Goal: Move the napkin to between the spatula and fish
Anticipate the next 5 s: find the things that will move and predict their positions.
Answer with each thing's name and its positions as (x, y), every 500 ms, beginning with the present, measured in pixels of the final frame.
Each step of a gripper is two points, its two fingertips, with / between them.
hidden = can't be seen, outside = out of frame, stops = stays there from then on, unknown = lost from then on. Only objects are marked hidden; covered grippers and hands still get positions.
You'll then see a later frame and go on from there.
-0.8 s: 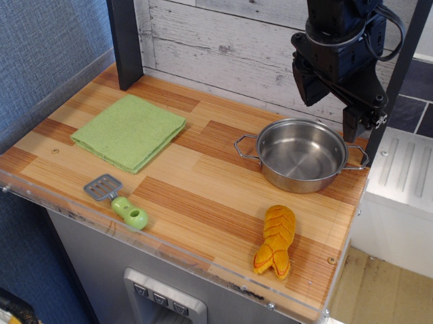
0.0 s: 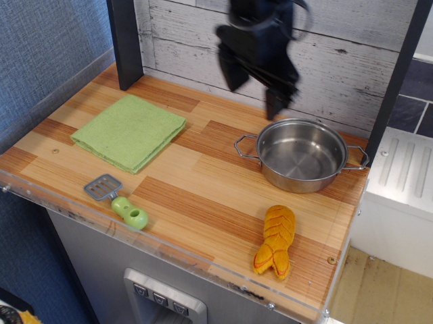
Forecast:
green cloth napkin: (129, 132) (129, 132) (129, 132) (129, 132) (129, 132) (131, 133) (138, 134) (155, 143) (175, 164) (192, 185) (204, 205)
black robot gripper: (233, 90)/(271, 118) (177, 85)/(213, 108) (120, 80)/(155, 99) (105, 103)/(141, 120) (98, 118)/(137, 133) (98, 130)/(138, 140) (106, 136)/(146, 144) (121, 144)/(162, 152) (139, 162)/(182, 173) (154, 184)/(198, 198) (166, 205)/(211, 222)

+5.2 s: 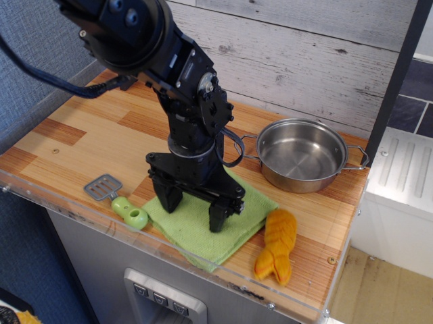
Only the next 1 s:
black robot gripper: (170, 211)/(215, 231) (158, 168)/(207, 186) (147, 124)/(199, 140)

